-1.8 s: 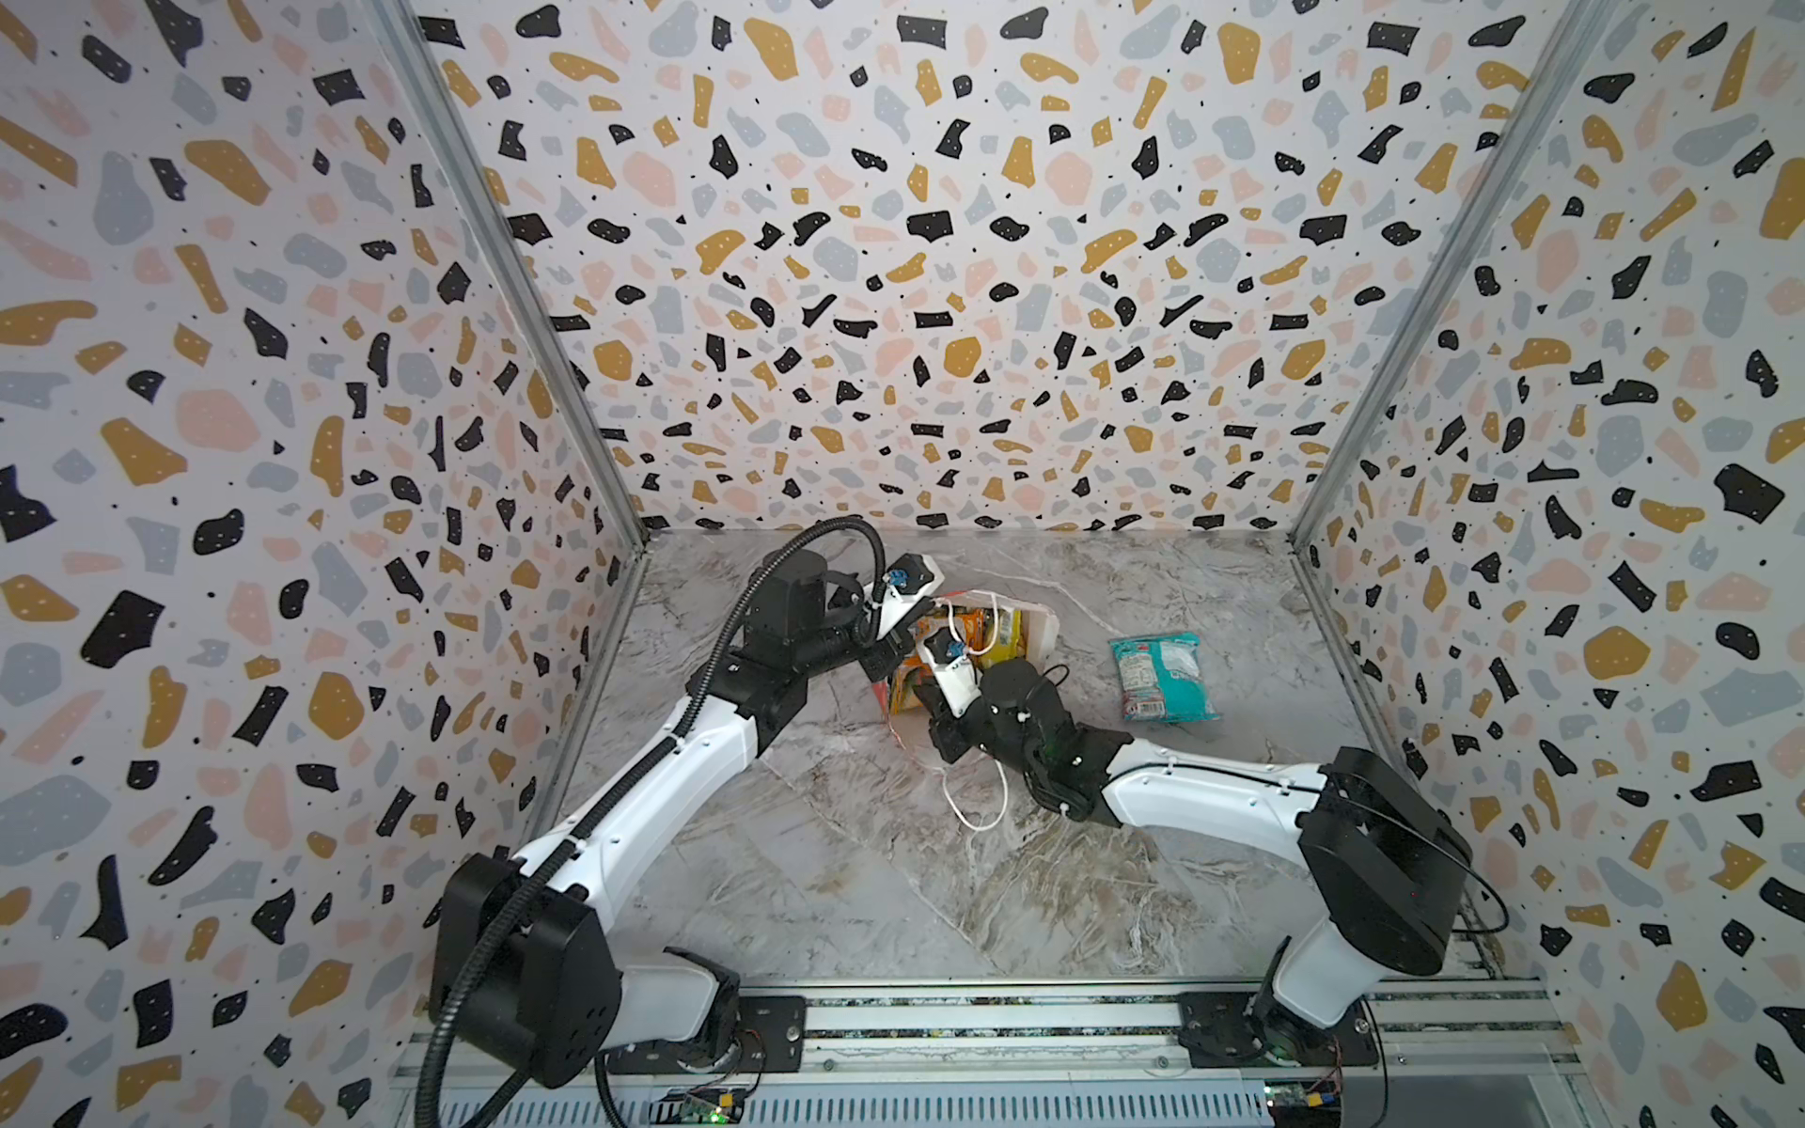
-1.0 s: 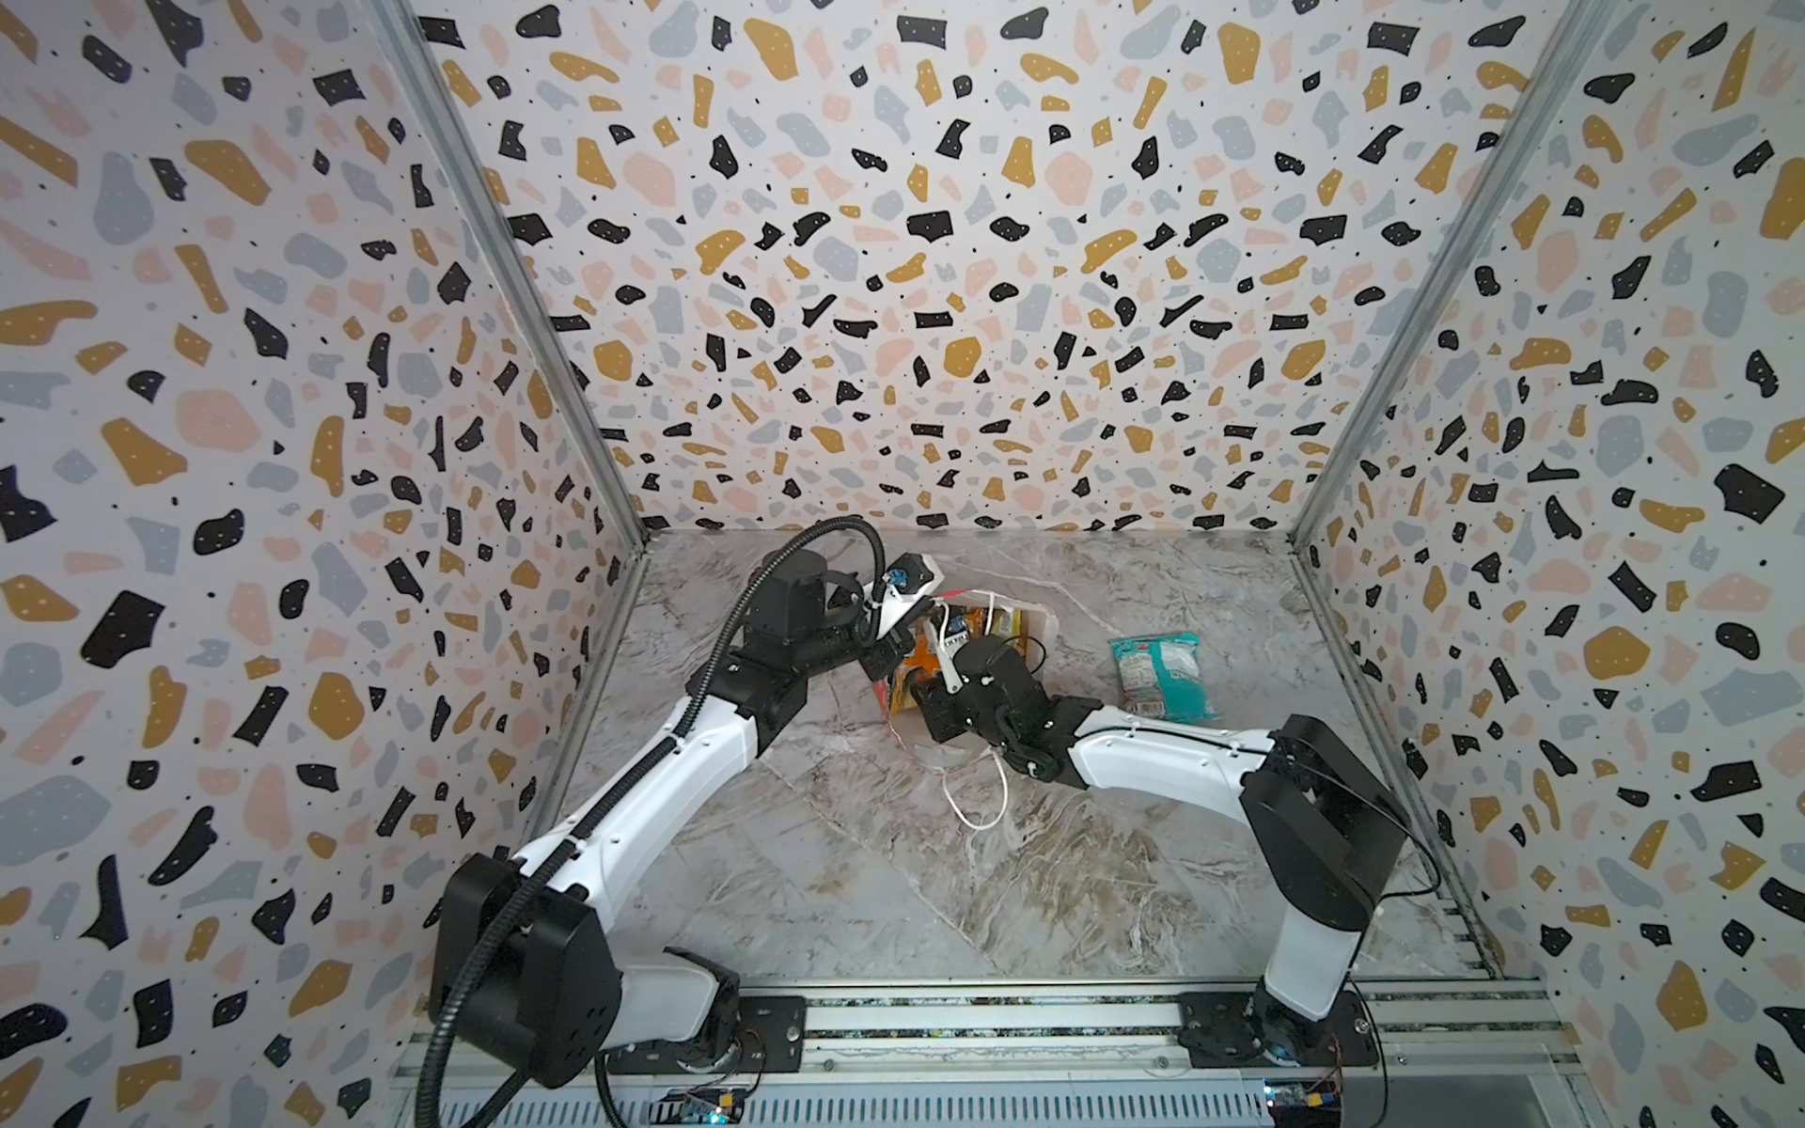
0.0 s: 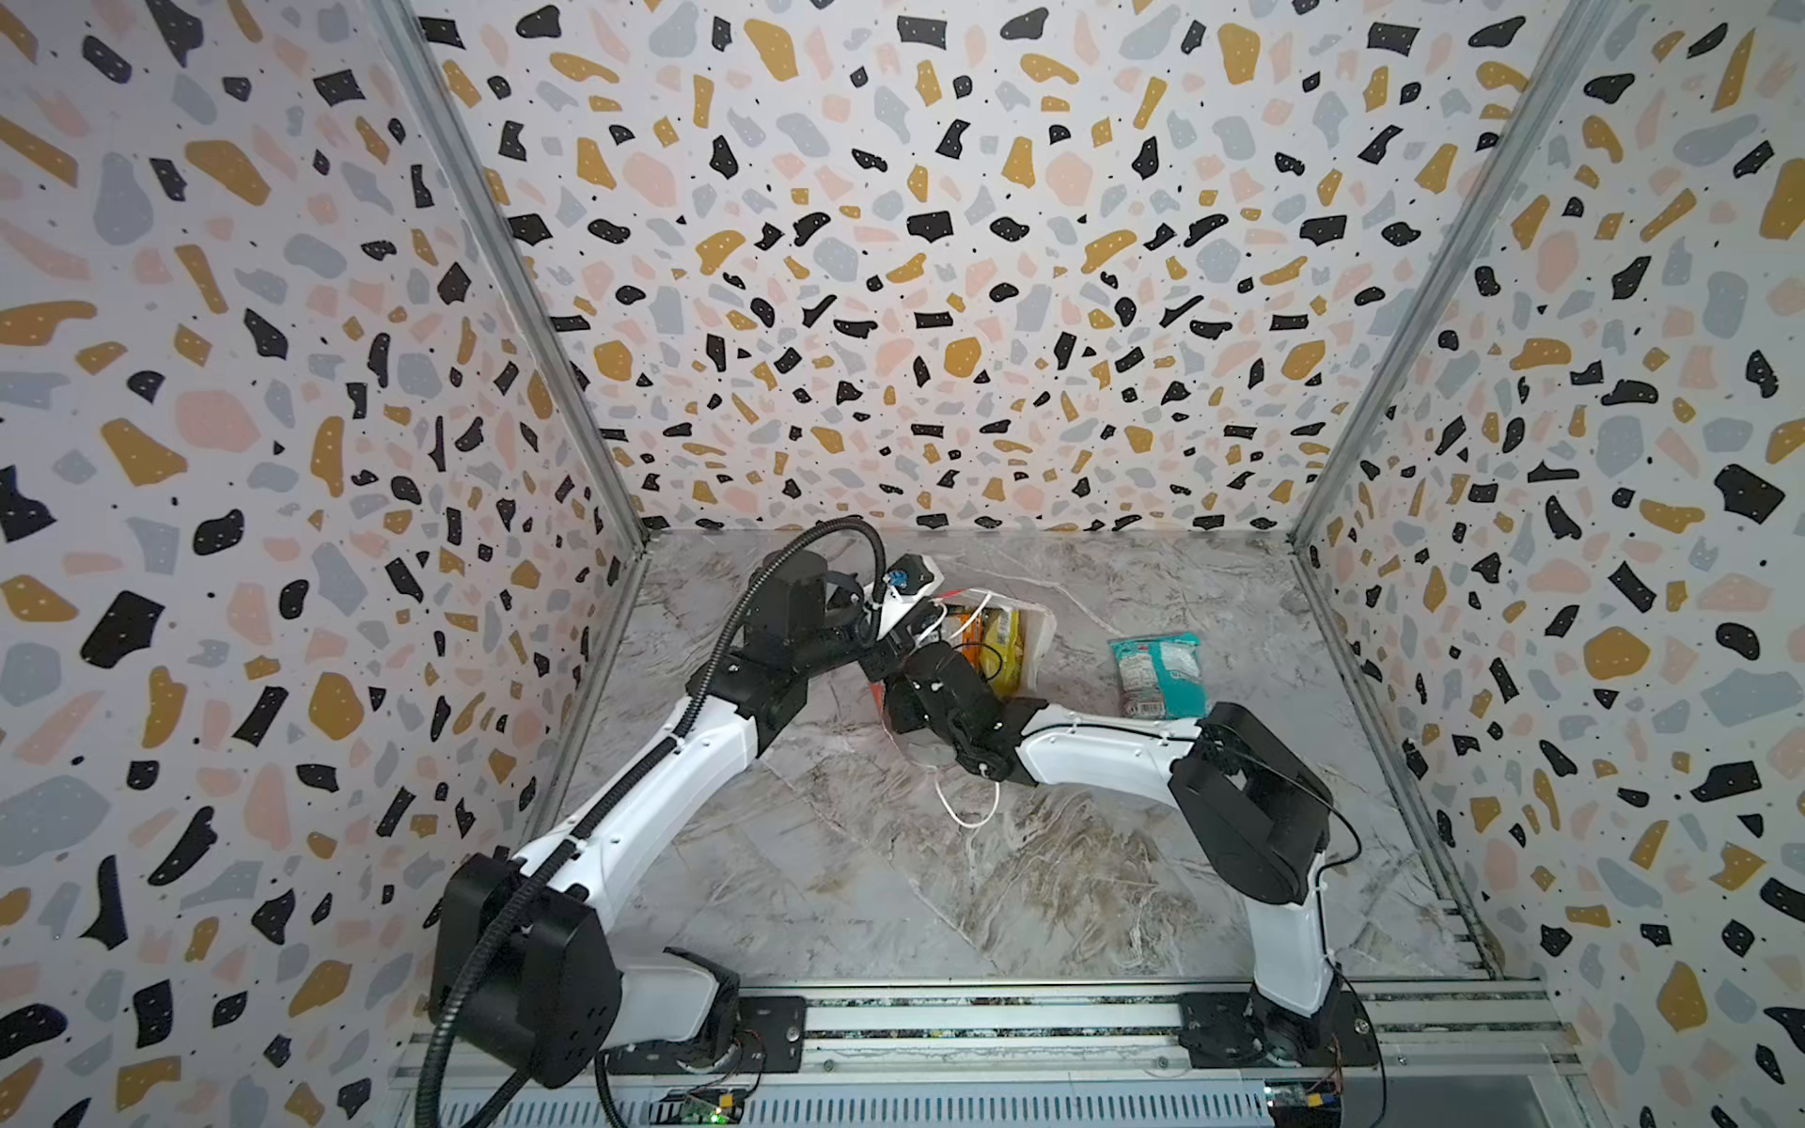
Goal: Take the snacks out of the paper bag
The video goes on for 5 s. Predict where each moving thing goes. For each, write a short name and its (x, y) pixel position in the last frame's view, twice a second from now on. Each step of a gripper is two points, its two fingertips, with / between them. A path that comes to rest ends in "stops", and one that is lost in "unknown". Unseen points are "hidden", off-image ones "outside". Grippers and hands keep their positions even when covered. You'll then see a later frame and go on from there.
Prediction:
red paper bag with white handles: (965, 671) (965, 671) (966, 669) (967, 666) (967, 666) (967, 666) (967, 666) (968, 675) (969, 688) (970, 700) (976, 708)
robot's right gripper: (885, 679)/(912, 673) (896, 682)/(900, 681) (909, 681)/(910, 681) (919, 659)/(920, 659) (908, 662)/(938, 653) (898, 664)/(932, 656) (915, 659)/(917, 659) (926, 655)/(926, 655) (945, 663)/(945, 663) (939, 673)/(958, 661) (931, 716)/(966, 690)

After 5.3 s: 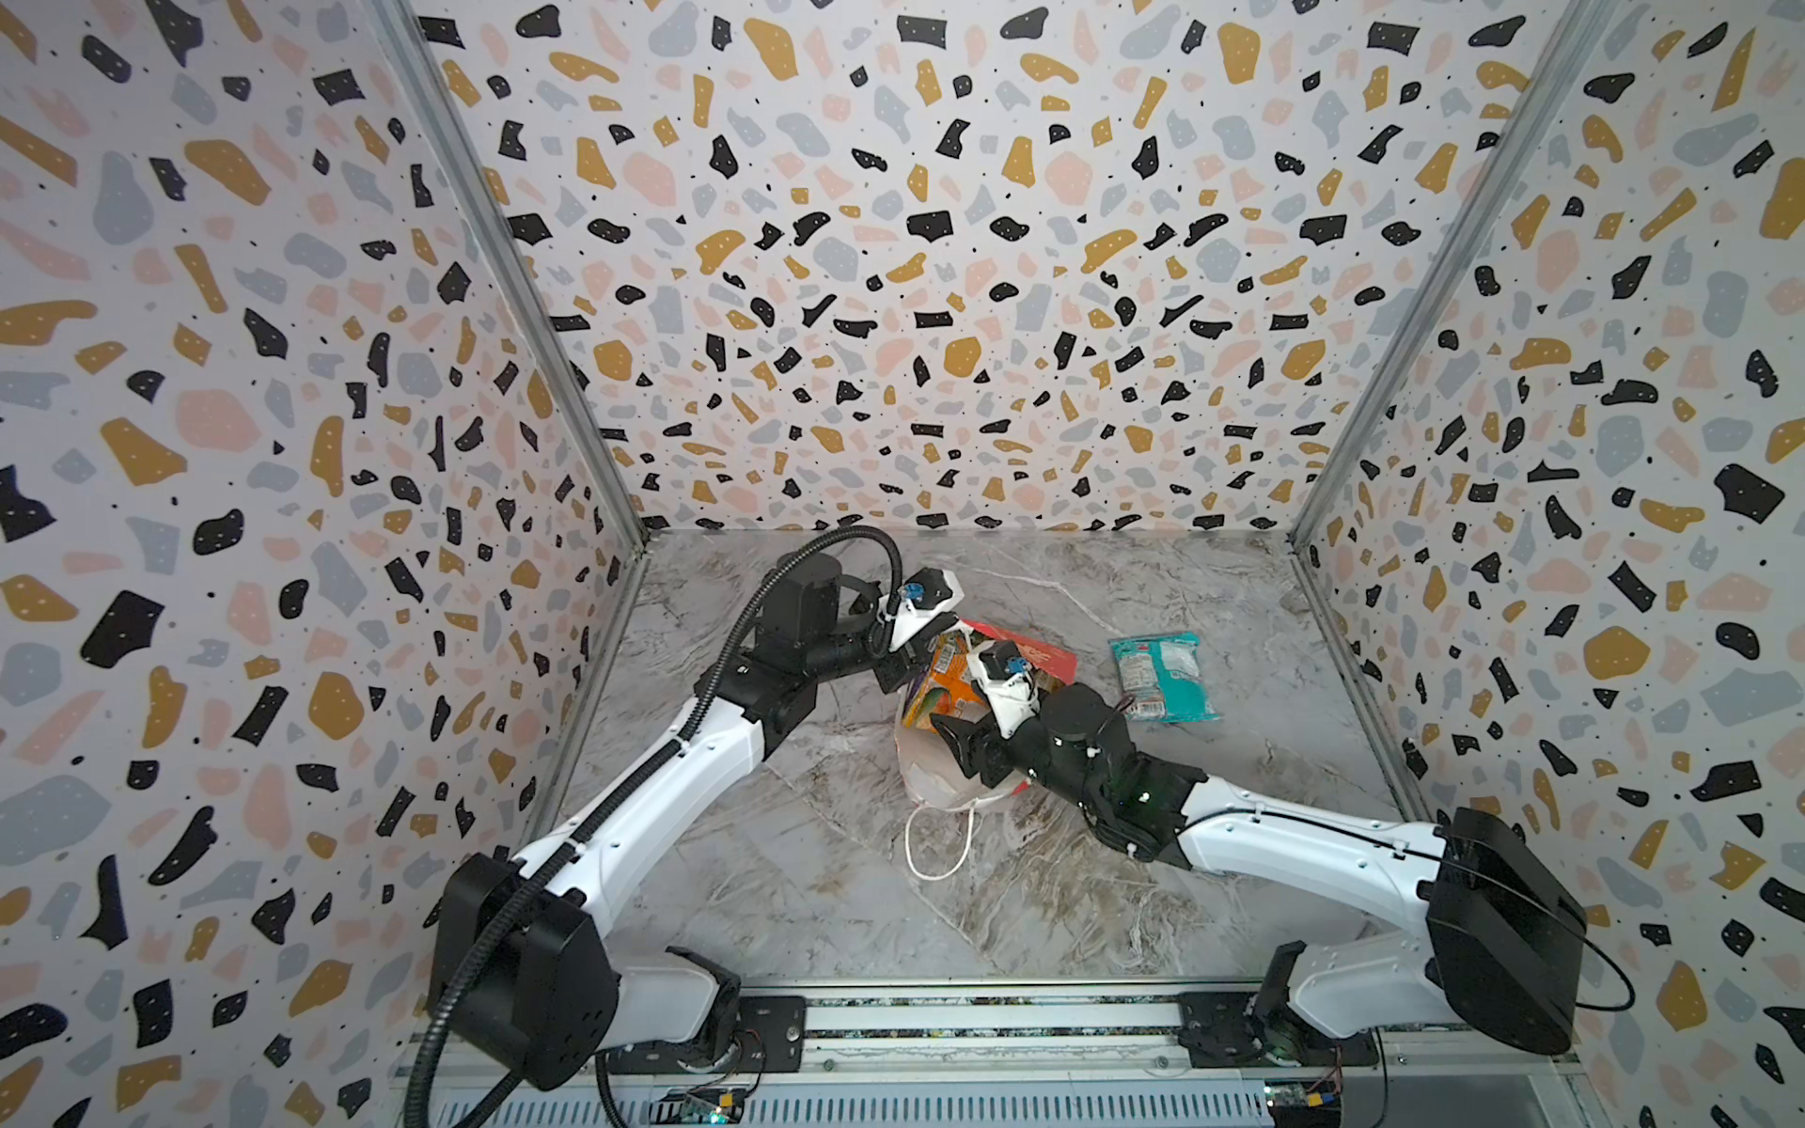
red paper bag with white handles: (979, 716) (973, 702) (965, 697) (962, 697) (962, 695) (962, 694) (959, 694) (962, 694) (962, 694) (956, 686) (958, 658)
robot's left gripper: (951, 617)/(952, 619) (942, 606)/(943, 608) (940, 604)/(940, 606) (939, 604)/(940, 605) (939, 603)/(940, 605) (939, 602)/(940, 604) (937, 598)/(938, 599) (937, 597)/(938, 599) (937, 595)/(938, 597) (930, 586)/(931, 588) (925, 578)/(926, 580)
robot's right gripper: (930, 720)/(968, 689) (928, 696)/(962, 682) (912, 743)/(938, 727) (917, 729)/(948, 727) (901, 728)/(924, 730) (894, 780)/(915, 780) (938, 870)/(950, 859) (999, 844)/(999, 844) (1028, 807)/(1028, 807) (1017, 743)/(1018, 743) (1002, 662)/(1003, 662)

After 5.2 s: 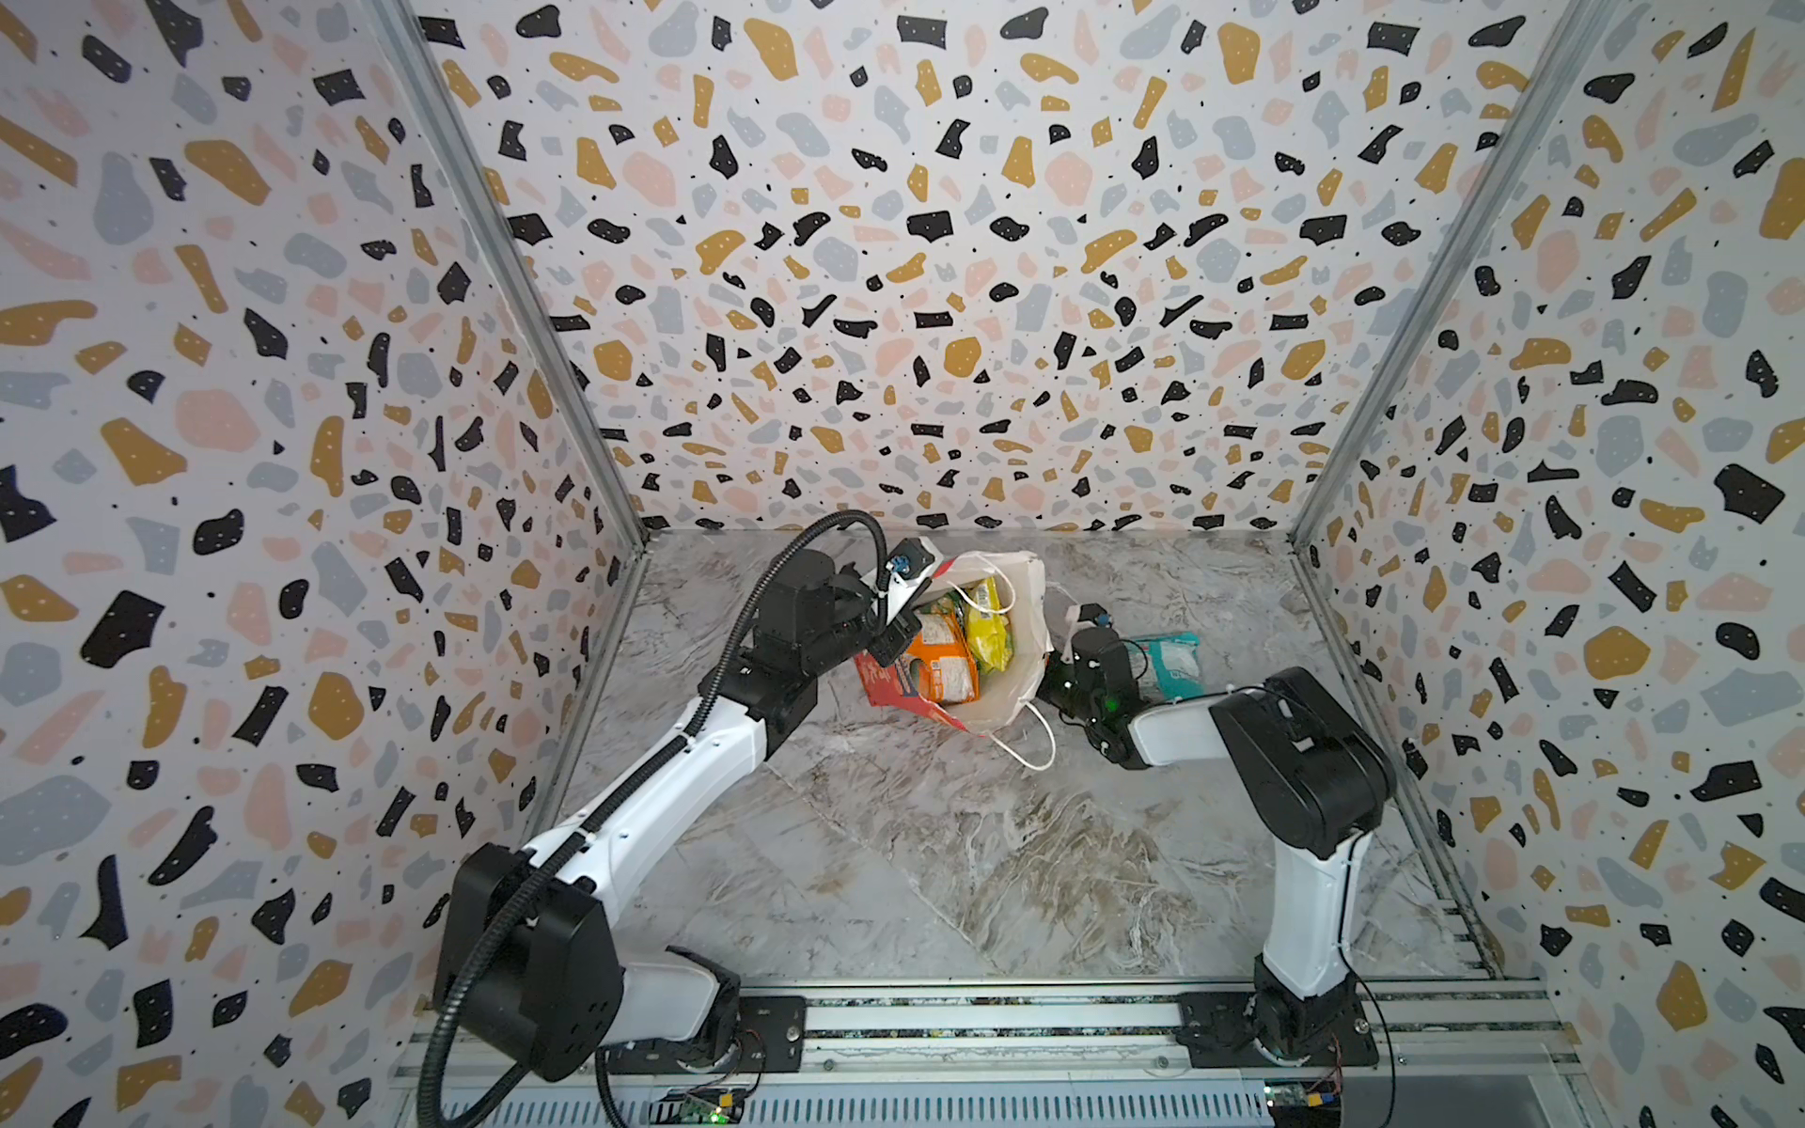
red paper bag with white handles: (959, 646) (960, 647) (965, 651) (967, 658) (968, 663) (969, 668) (971, 671) (972, 671) (976, 673) (982, 678) (991, 701)
orange snack packet: (945, 654) (946, 656) (948, 660) (948, 667) (947, 671) (946, 674) (945, 677) (945, 677) (950, 677) (962, 677) (971, 689)
robot's left gripper: (928, 583)/(930, 584) (941, 608)/(942, 610) (951, 607)/(952, 608) stops
robot's right gripper: (1016, 657)/(1019, 658) (1046, 634)/(1053, 635) (1001, 699)/(1004, 698) (966, 733)/(966, 732) (927, 712)/(928, 712) (920, 724)/(940, 706) (905, 702)/(938, 679) (915, 686)/(936, 676) (931, 670)/(932, 670) (962, 676)/(962, 676) (971, 696)/(971, 696)

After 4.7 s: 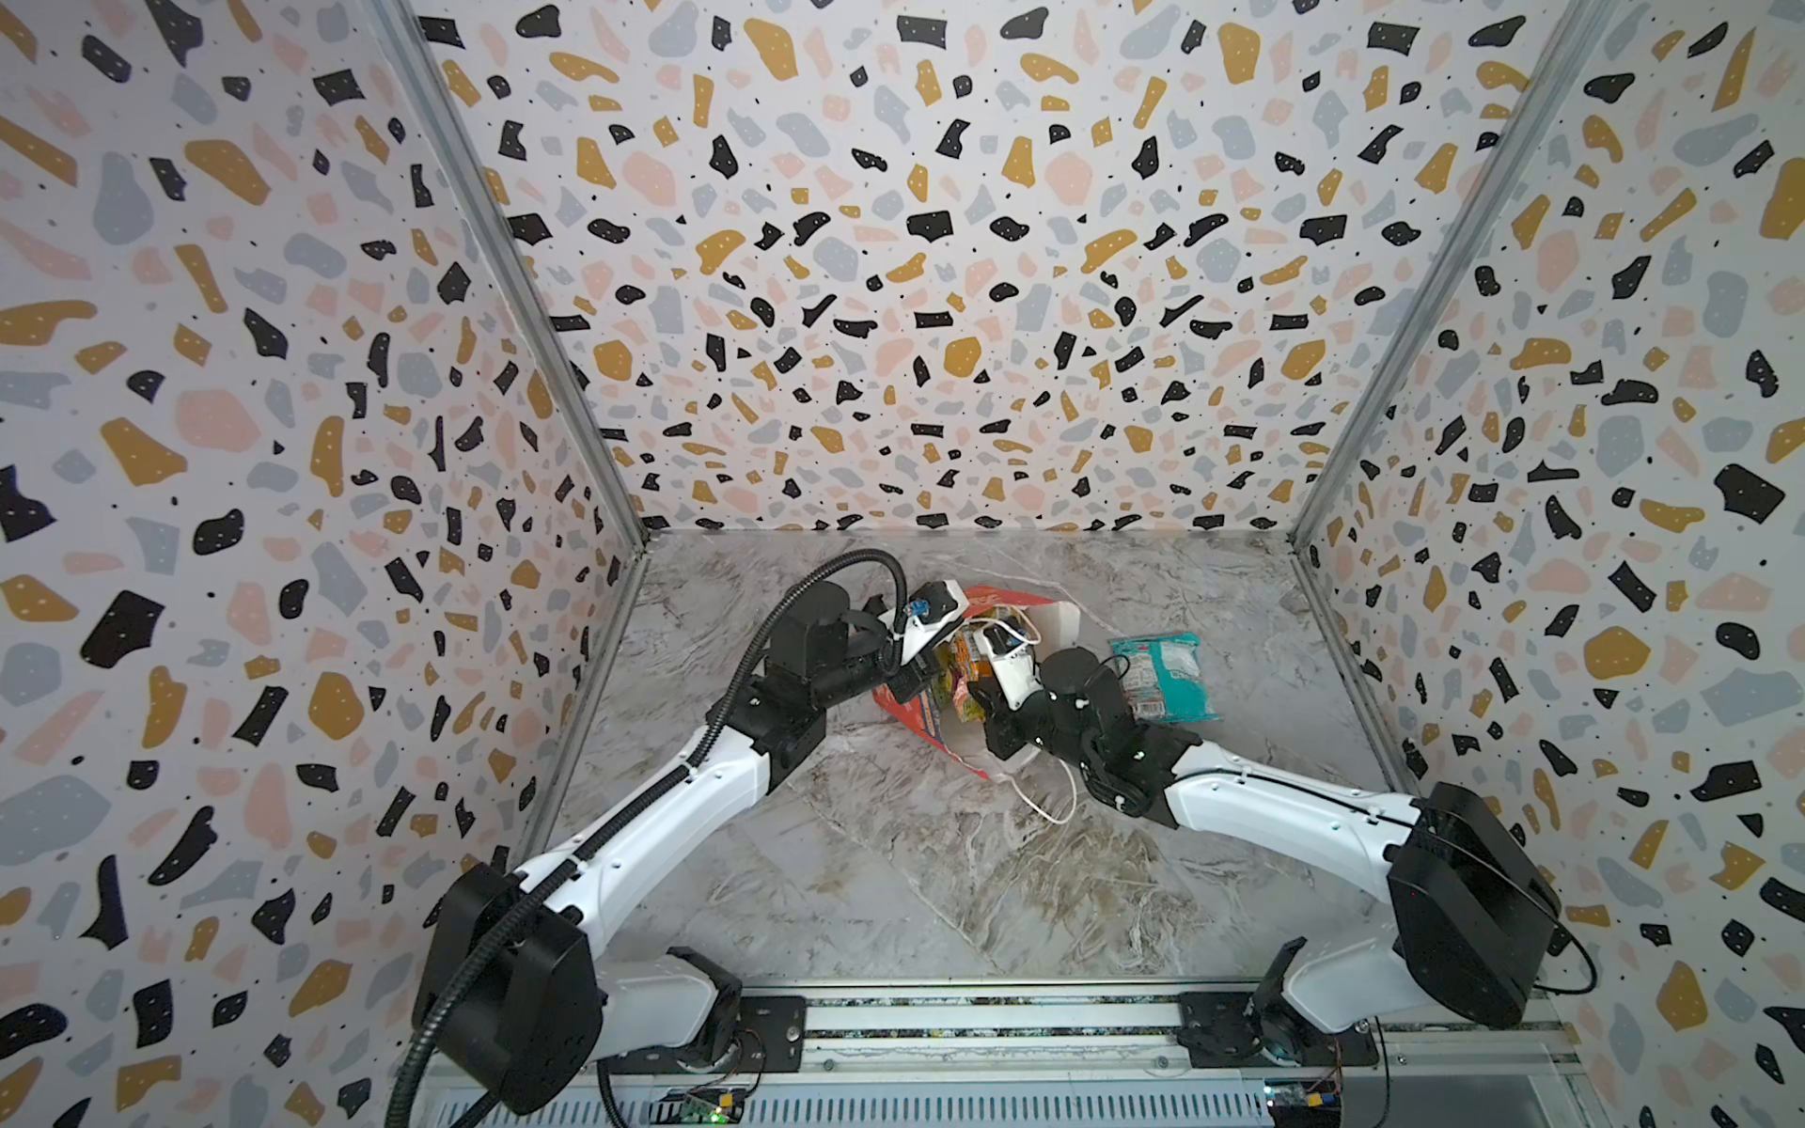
red paper bag with white handles: (984, 680) (994, 717) (1000, 734) (999, 722) stops
orange snack packet: (967, 677) (974, 698) (978, 713) (990, 703) (993, 697) (993, 698) (991, 702) (981, 713) (970, 725) (959, 748) (962, 747)
robot's left gripper: (957, 618)/(958, 620) (957, 615)/(958, 617) (953, 614)/(955, 615) (951, 602)/(971, 637) (962, 588)/(984, 647) (995, 622)/(1001, 645) (995, 626)/(996, 628) (976, 615)/(977, 617) stops
robot's right gripper: (967, 687)/(968, 686) (976, 703)/(977, 702) (980, 716)/(981, 715) (993, 700)/(994, 699) (997, 693)/(997, 692) (996, 692)/(997, 691) (996, 695)/(997, 694) (982, 717)/(982, 717) (970, 731)/(970, 730) (964, 772)/(964, 771) (968, 740)/(968, 739)

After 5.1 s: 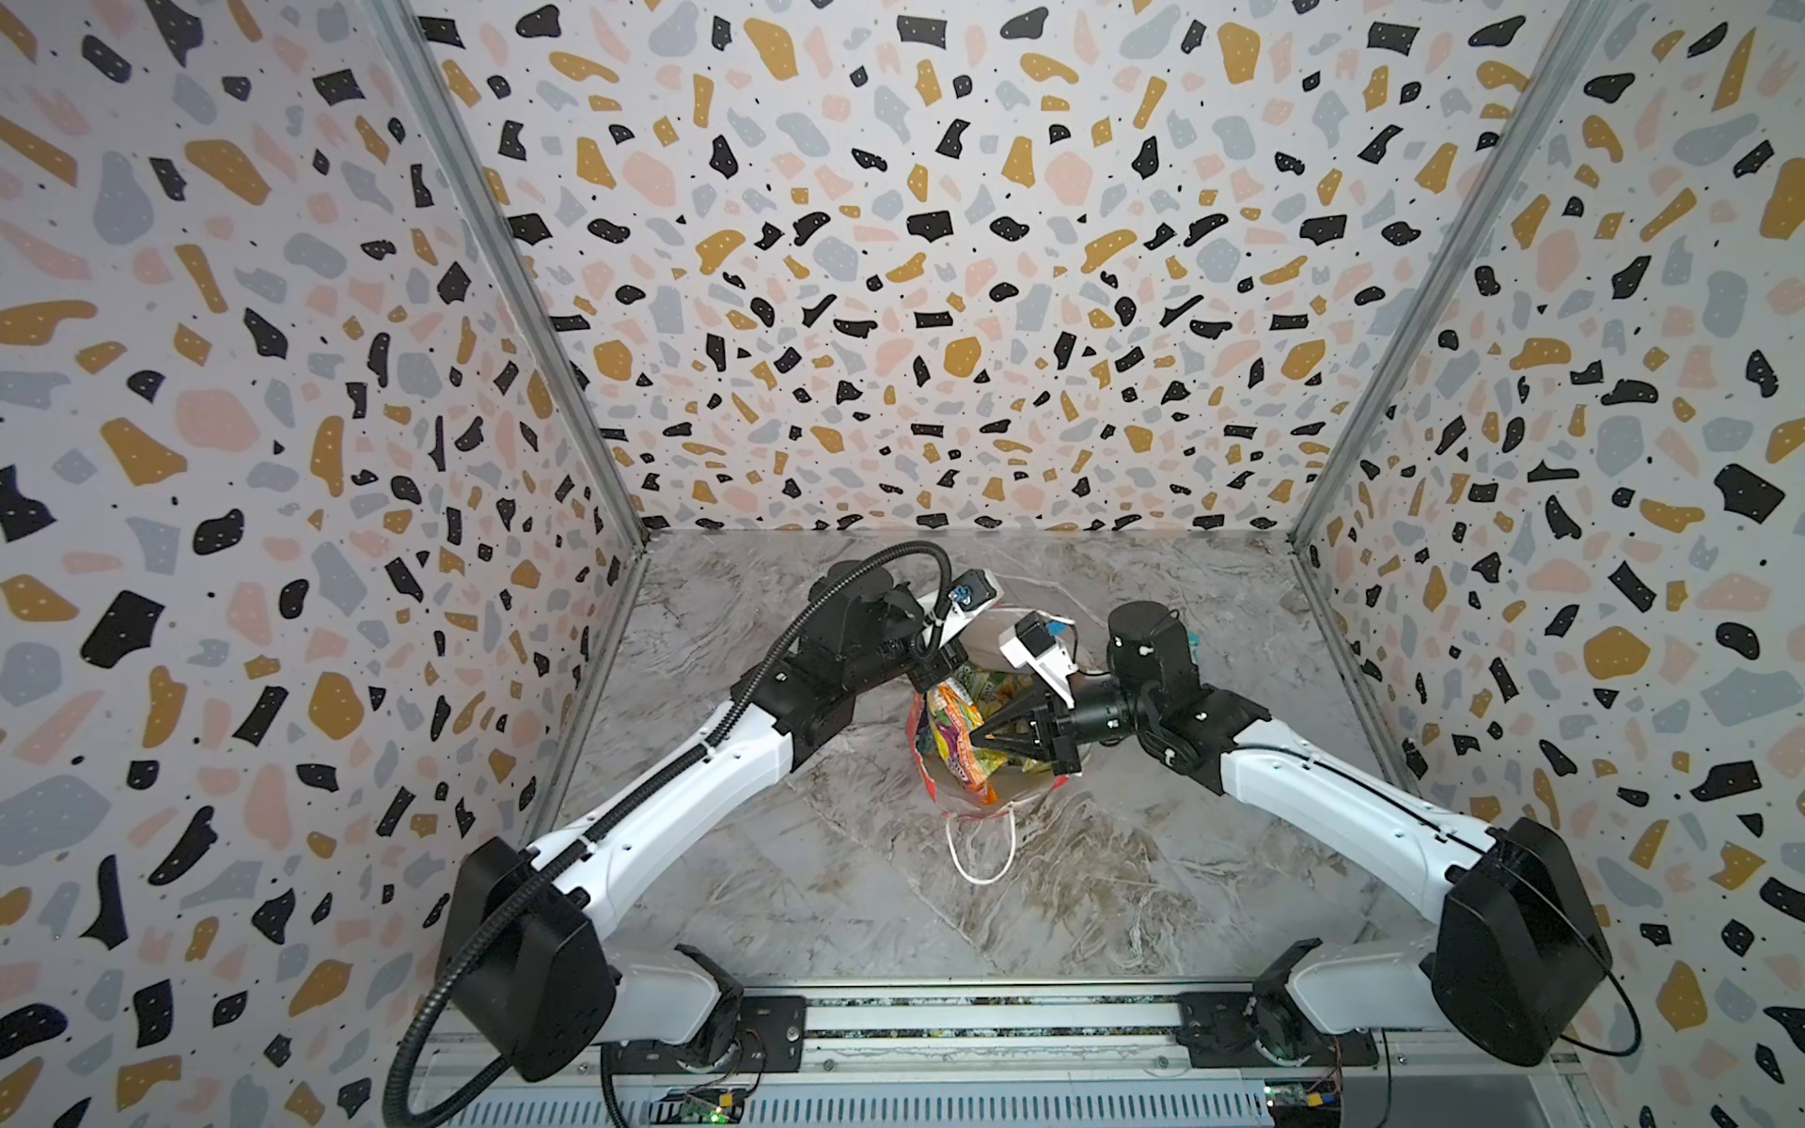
red paper bag with white handles: (998, 711) (1002, 709) (1011, 688) (1008, 681) (989, 685) (977, 680) (976, 672) stops
orange snack packet: (965, 744) (974, 745) (991, 707) (987, 702) (972, 710) (950, 743) (1009, 676) (1157, 543) (1188, 580) (1162, 633) (1192, 653)
robot's left gripper: (971, 609)/(972, 611) (970, 607)/(971, 609) (973, 593)/(974, 595) (960, 589)/(962, 591) (936, 584)/(938, 586) (932, 583)/(934, 585) (922, 578)/(924, 579) (918, 544)/(919, 546) (932, 534)/(939, 541) (907, 474)/(939, 529) (930, 526)/(947, 578)
robot's right gripper: (970, 740)/(970, 740) (982, 745)/(982, 745) (1006, 683)/(1006, 683) (1008, 669)/(1007, 669) (974, 710)/(974, 710) (958, 767)/(958, 767) (1020, 711)/(1020, 711) (1166, 530)/(1166, 530) (1157, 601)/(1157, 601) (1156, 637)/(1156, 637) (1167, 637)/(1168, 637)

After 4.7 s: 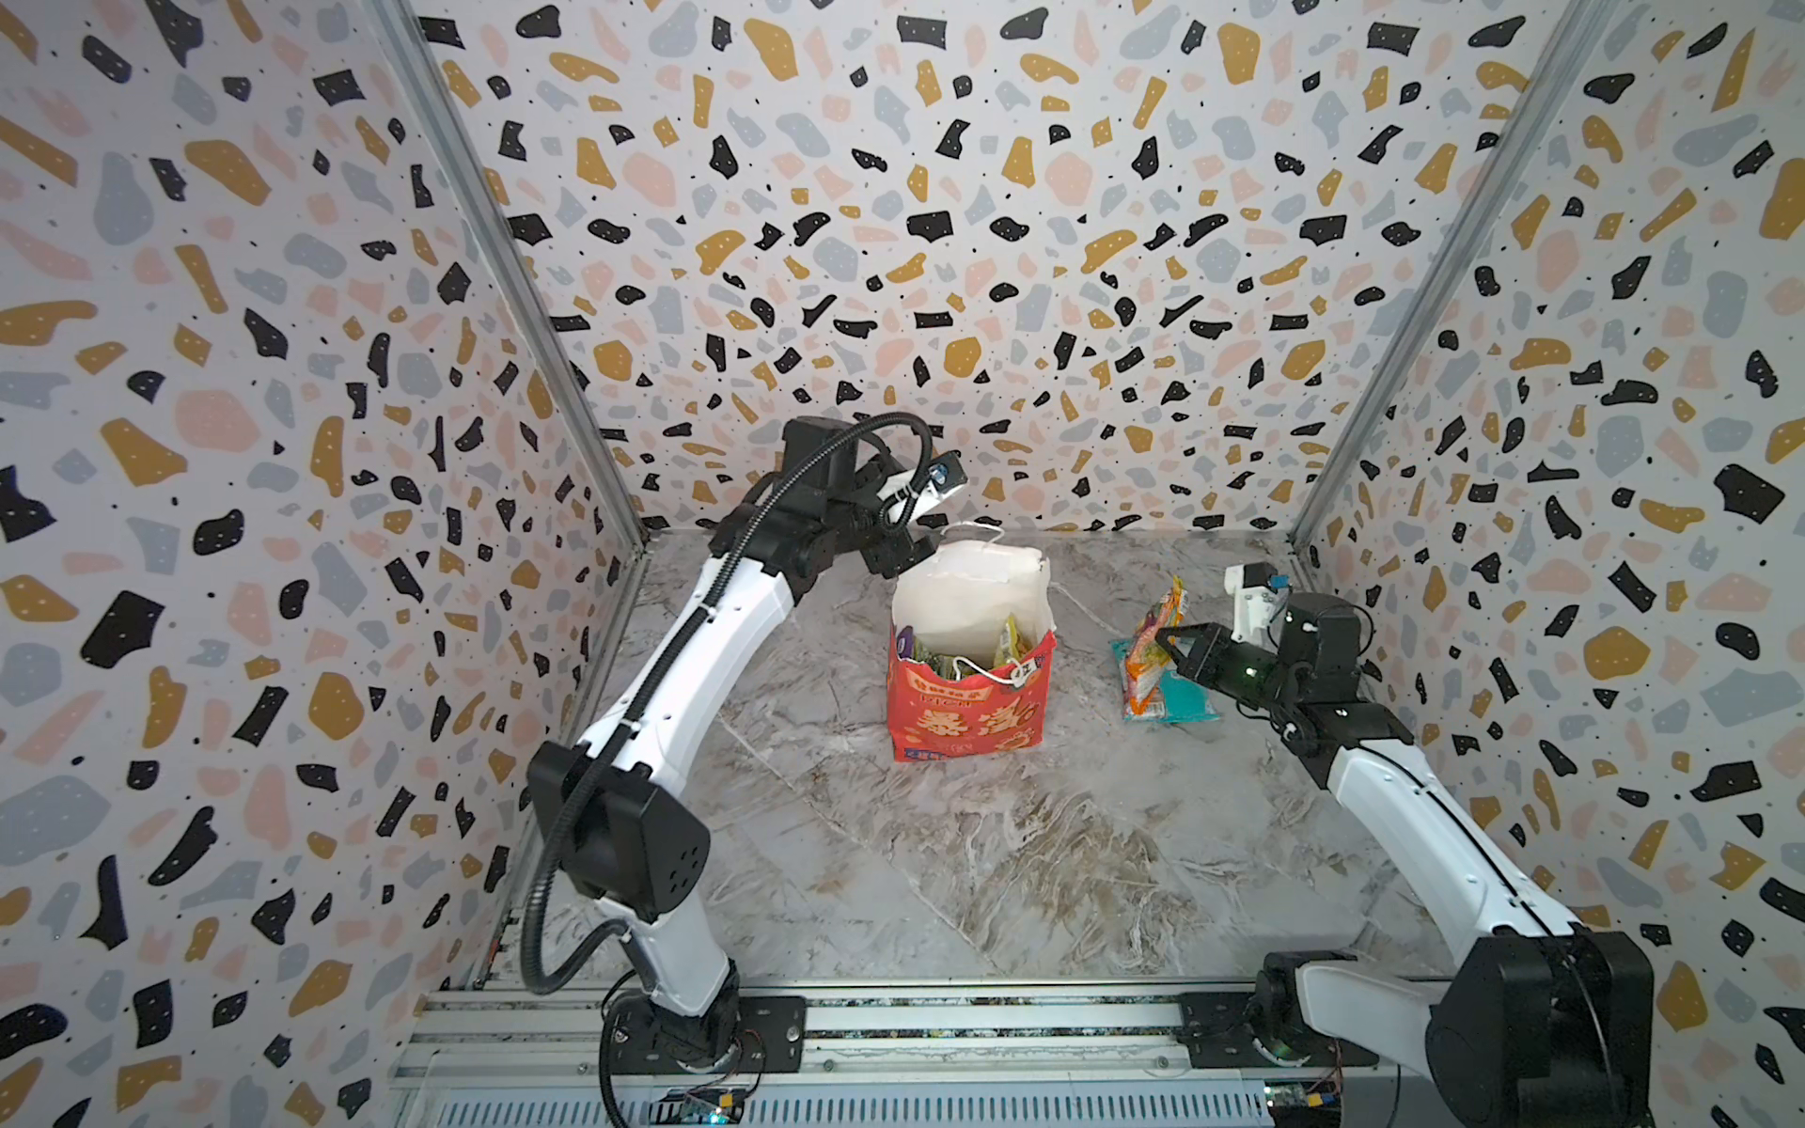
red paper bag with white handles: (970, 660) (970, 660) (968, 656) (965, 646) (966, 639) (974, 653) (974, 671) (965, 684) (953, 695) stops
orange snack packet: (1154, 651) (1211, 653) (1255, 667) (1266, 684) (1273, 684) (1261, 672) stops
robot's left gripper: (919, 484)/(944, 541) (937, 535)/(949, 576) (949, 565)/(949, 566) (948, 514)/(949, 515) (950, 569)/(951, 571) (960, 596)/(961, 598) (955, 608)/(956, 610) (950, 613)/(952, 614) (952, 609)/(953, 611) stops
robot's right gripper: (1158, 634)/(1159, 634) (1175, 635)/(1175, 635) (1265, 634)/(1265, 634) (1264, 640)/(1265, 640) (1250, 640)/(1251, 640) (1230, 626)/(1238, 635) (1287, 616)/(1305, 639) (1309, 647)/(1309, 647) (1298, 669)/(1299, 670) (1311, 661)/(1311, 662) (1091, 692)/(1092, 693)

